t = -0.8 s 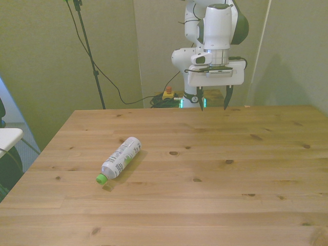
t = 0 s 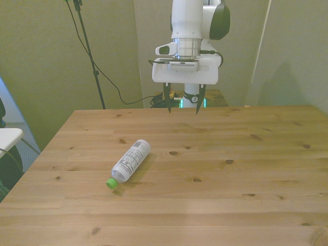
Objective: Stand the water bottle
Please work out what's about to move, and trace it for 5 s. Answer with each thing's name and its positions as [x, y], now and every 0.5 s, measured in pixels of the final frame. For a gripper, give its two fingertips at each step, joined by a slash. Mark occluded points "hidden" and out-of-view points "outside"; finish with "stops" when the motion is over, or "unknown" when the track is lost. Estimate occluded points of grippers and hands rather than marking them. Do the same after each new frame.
white bottle with green cap: [130, 162] [130, 162] [130, 162] [130, 162] [130, 162] [130, 162] [130, 163] [134, 164] [151, 163] [159, 172] [165, 190]
robot gripper: [170, 113]/[197, 114] [142, 131]/[169, 136] [118, 152]/[143, 161] [104, 171]/[129, 182] [103, 179]/[123, 190] [106, 183]/[120, 192] [108, 187]/[118, 193] [107, 180]/[118, 185] [124, 158]/[136, 163] [133, 156]/[145, 163] [141, 171]/[154, 180]

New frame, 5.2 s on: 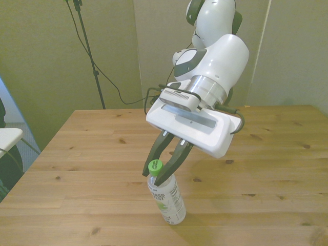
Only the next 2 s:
robot gripper: [144, 175]/[156, 186] [139, 181]/[151, 192] [137, 182]/[152, 195] [139, 169]/[165, 190] [159, 119]/[190, 131]

